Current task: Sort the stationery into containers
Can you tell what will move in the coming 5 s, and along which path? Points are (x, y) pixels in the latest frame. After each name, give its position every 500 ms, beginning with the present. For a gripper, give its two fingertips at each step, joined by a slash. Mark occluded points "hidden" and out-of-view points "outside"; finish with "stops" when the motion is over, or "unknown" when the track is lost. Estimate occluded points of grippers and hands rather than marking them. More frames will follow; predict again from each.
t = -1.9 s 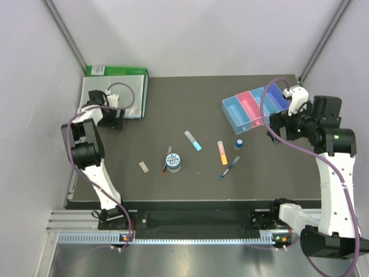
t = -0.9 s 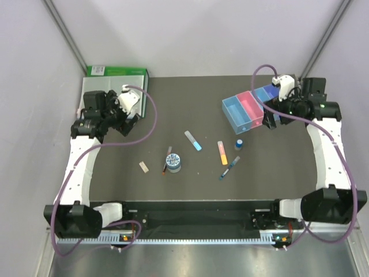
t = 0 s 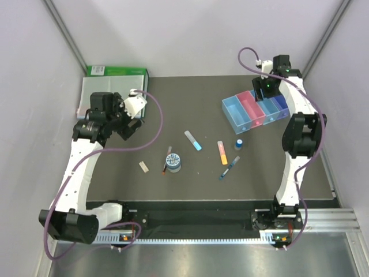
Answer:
blue, pink and purple compartment organizer: (258, 107) (258, 107) (254, 108) (246, 110) (227, 114) (217, 113) (213, 110) (211, 113) (207, 116) (204, 118) (201, 119)
robot's left gripper: (117, 112)/(132, 128) (117, 109)/(133, 126) (118, 109)/(133, 126) (120, 109)/(135, 127) (124, 110)/(138, 128) (122, 111)/(135, 129) (123, 111)/(137, 128) (123, 115)/(136, 132) (122, 117)/(135, 134) (122, 117)/(135, 135) (126, 115)/(139, 132)
robot's right gripper: (256, 101)/(268, 97) (253, 104)/(260, 102) (251, 105)/(253, 104) (246, 105)/(246, 105) (221, 111)/(221, 111) (215, 108)/(215, 108) (211, 106)/(211, 106) (209, 107)/(210, 108) (203, 112)/(204, 112) (197, 115)/(199, 115) (194, 101)/(200, 101)

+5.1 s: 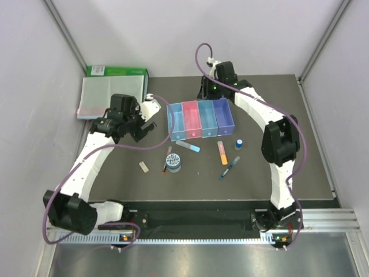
small blue-capped bottle: (239, 144) (239, 144) (239, 144) (239, 144) (239, 144) (239, 144) (239, 144) (239, 144) (239, 144) (239, 137) (237, 119)
robot's left gripper: (130, 115)/(144, 132) (157, 126)/(166, 141) (165, 119)/(171, 135) (165, 113)/(172, 129) (160, 109)/(169, 127) (149, 120)/(159, 139) (138, 125)/(149, 145) (135, 126)/(146, 146) stops
robot's right gripper: (199, 97)/(204, 97) (253, 79)/(259, 78) (260, 78)/(267, 76) (258, 82)/(266, 80) (250, 117)/(256, 113) (238, 139)/(243, 134) (236, 141)/(242, 135) (236, 146)/(242, 139) (237, 144)/(240, 141) (238, 141)/(241, 138) (236, 117)/(240, 114)

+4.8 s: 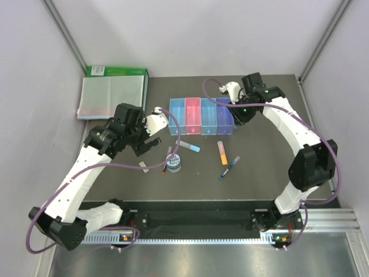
small blue-capped bottle: (239, 122) (232, 111) (226, 108) stops
robot's left gripper: (134, 125)/(146, 145) (135, 126)/(146, 145) (136, 126)/(147, 146) (137, 126)/(148, 146) (137, 127)/(148, 146) (137, 127)/(148, 146) (138, 128)/(148, 147) (152, 140)/(157, 160) (163, 151)/(164, 170) (168, 152)/(168, 170) (174, 151)/(174, 169)
robot's right gripper: (237, 123)/(240, 120) (231, 111)/(234, 108) (223, 107)/(226, 104) (221, 108)/(225, 105) (223, 107)/(226, 104) (222, 108)/(227, 104) (222, 106)/(228, 101) (233, 89)/(247, 76) (244, 108)/(261, 92) (246, 110)/(263, 94) (246, 112)/(264, 96)

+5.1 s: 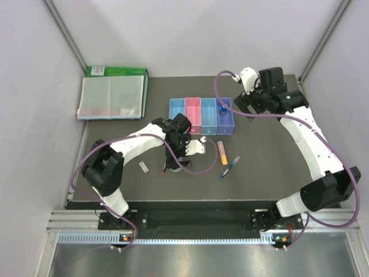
round jar with blue and white lid: (175, 163) (175, 163) (176, 158) (177, 146) (176, 131) (176, 119) (177, 112) (177, 111) (177, 111) (178, 109) (178, 107)
robot's left gripper: (176, 151)/(175, 169) (175, 151)/(174, 169) (176, 152)/(174, 165) (177, 134)/(176, 148) (173, 120)/(172, 135) (171, 105)/(172, 119) (175, 100)/(176, 113) (176, 102)/(177, 114) (177, 98)/(178, 114) (177, 94)/(178, 111) (159, 96)/(164, 117)
robot's right gripper: (246, 112)/(264, 96) (246, 114)/(263, 98) (246, 113)/(263, 98) (247, 113)/(264, 97) (250, 113)/(268, 97) (253, 114)/(271, 100) (256, 116)/(274, 102) stops

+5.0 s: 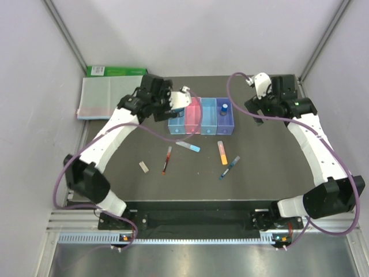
robot's left gripper: (160, 92)/(165, 112) (144, 146)/(138, 166) (151, 159)/(139, 175) (152, 164)/(140, 178) (147, 164)/(139, 173) (143, 167)/(141, 170) (155, 151)/(154, 154) (167, 133)/(167, 137) (174, 115)/(174, 118) (175, 111)/(176, 118) (176, 107)/(177, 122)

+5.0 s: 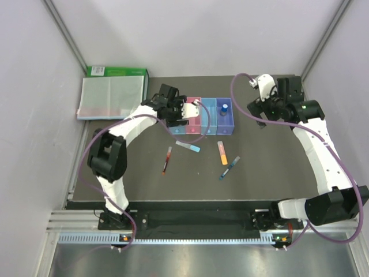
light blue highlighter: (188, 145) (188, 145) (188, 145) (188, 145) (188, 145) (188, 146) (188, 147) (194, 139) (197, 128) (197, 117) (196, 110)
robot's left gripper: (176, 107)/(178, 122) (170, 143)/(169, 163) (184, 133)/(182, 151) (192, 135)/(185, 151) (193, 137)/(187, 147) (190, 143)/(186, 149) (188, 146)/(187, 149) (196, 141)/(196, 145) (200, 118)/(203, 122) (195, 113)/(199, 116) (193, 107)/(196, 109)
robot's right gripper: (257, 119)/(276, 106) (245, 135)/(259, 118) (247, 140)/(259, 123) (247, 140)/(260, 122) (247, 139)/(260, 121) (247, 138)/(260, 120) (247, 137)/(260, 119) (248, 136)/(261, 118) (249, 135)/(263, 117) (262, 114)/(284, 101) (259, 118)/(281, 106)

